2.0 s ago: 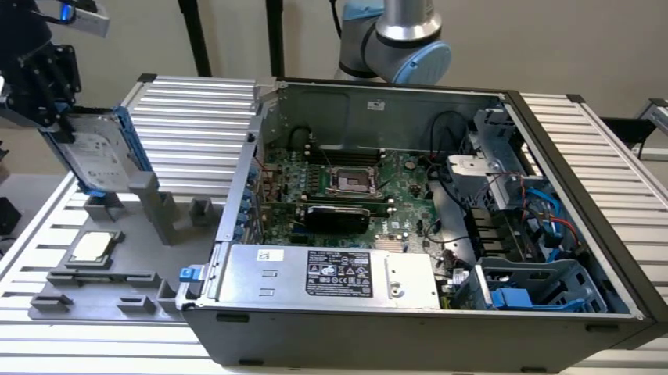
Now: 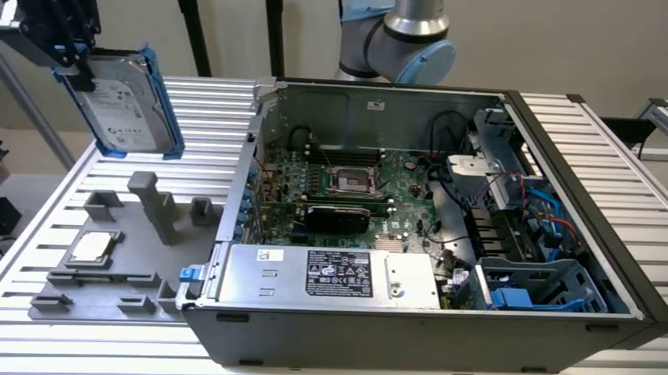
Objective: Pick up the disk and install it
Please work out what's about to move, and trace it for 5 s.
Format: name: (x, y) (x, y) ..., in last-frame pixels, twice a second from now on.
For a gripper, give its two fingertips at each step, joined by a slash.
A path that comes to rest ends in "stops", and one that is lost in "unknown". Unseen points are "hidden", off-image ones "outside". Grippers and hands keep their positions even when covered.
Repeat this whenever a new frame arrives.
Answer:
hard disk in blue caddy: (123, 103) (133, 88) (143, 74) (157, 60) (172, 47) (190, 45) (209, 46) (226, 50) (245, 55) (268, 60) (293, 64)
gripper: (96, 75)/(88, 86) (107, 58)/(98, 69) (118, 41)/(110, 51) (130, 21)/(122, 31) (145, 5)/(137, 14) (165, 3)/(158, 13) (186, 7)/(180, 17) (204, 12)/(198, 22) (222, 17)/(217, 28) (243, 24)/(239, 35) (267, 28)/(264, 40)

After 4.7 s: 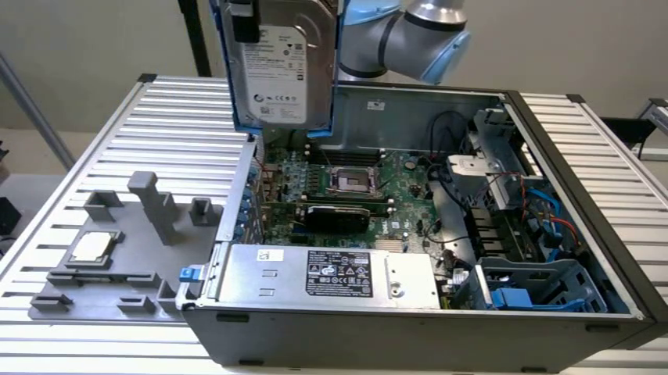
hard disk in blue caddy: (278, 61) (304, 65) (330, 69) (355, 73) (380, 77) (402, 84) (423, 95) (443, 105) (457, 117) (473, 130) (491, 143)
gripper: (252, 26)/(249, 37) (276, 29)/(274, 41) (300, 33)/(299, 45) (324, 37)/(324, 49) (348, 42)/(350, 54) (372, 49)/(374, 61) (394, 58)/(398, 72) (411, 70)/(416, 84) (425, 83)/(430, 98) (439, 98)/(445, 114) (456, 112)/(464, 130)

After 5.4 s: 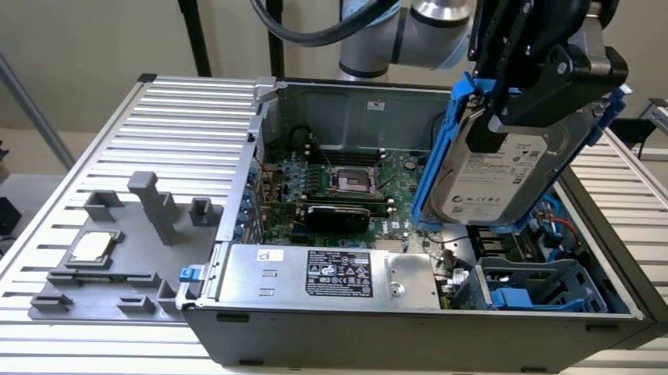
hard disk in blue caddy: (514, 158) (531, 172) (550, 188) (572, 204) (586, 216) (591, 223) (590, 228) stops
gripper: (472, 124)/(480, 143) (492, 139)/(502, 159) (515, 154)/(526, 175) (543, 167)/(556, 190) (568, 180)/(582, 203) (571, 188)/(585, 211) (571, 195)/(584, 218) stops

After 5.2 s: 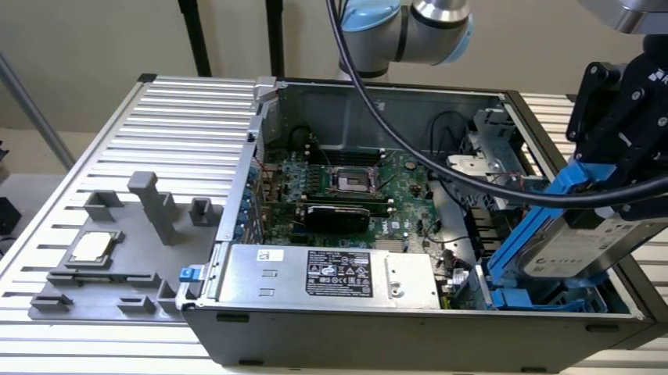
hard disk in blue caddy: (584, 229) (582, 231) (578, 233) (575, 234) (572, 236) (570, 237) stops
gripper: (566, 197)/(579, 219) (564, 199)/(577, 221) (561, 202)/(574, 224) (558, 203)/(570, 225) (556, 204)/(568, 225) (553, 205)/(565, 227) (550, 207)/(561, 229) (548, 210)/(558, 231) (546, 211)/(556, 233) (546, 211)/(557, 233) (550, 207)/(561, 229)

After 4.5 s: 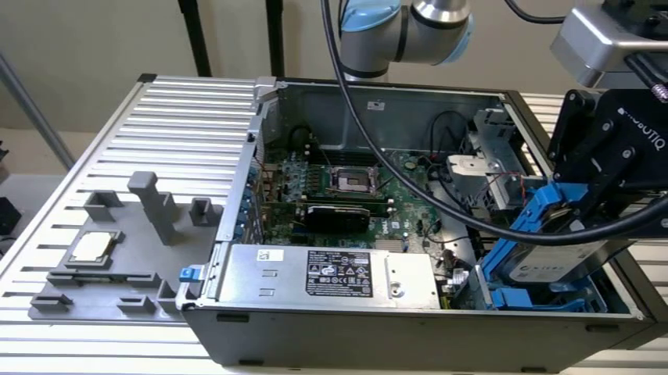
hard disk in blue caddy: (564, 242) (567, 239) (569, 237) (570, 237) (569, 238) (568, 239) (567, 241) (565, 242) (549, 262) (529, 284) (529, 284)

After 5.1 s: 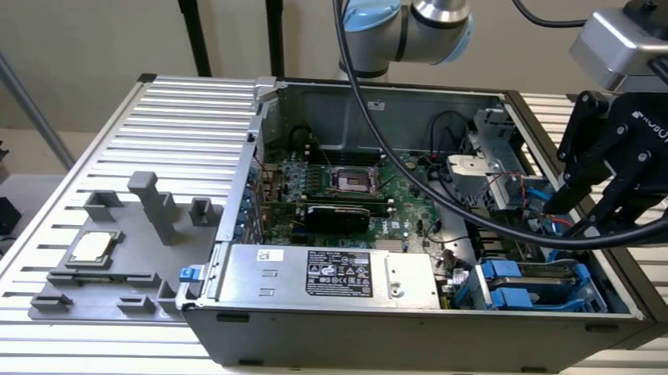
gripper: (554, 210)/(569, 239) (557, 210)/(572, 239) (557, 209)/(572, 239) (557, 209)/(572, 239) (559, 210)/(574, 240) (570, 213)/(585, 241) (576, 212)/(591, 239) (574, 211)/(589, 238) (569, 214)/(583, 238) (568, 224)/(575, 236) (565, 230)/(572, 241)

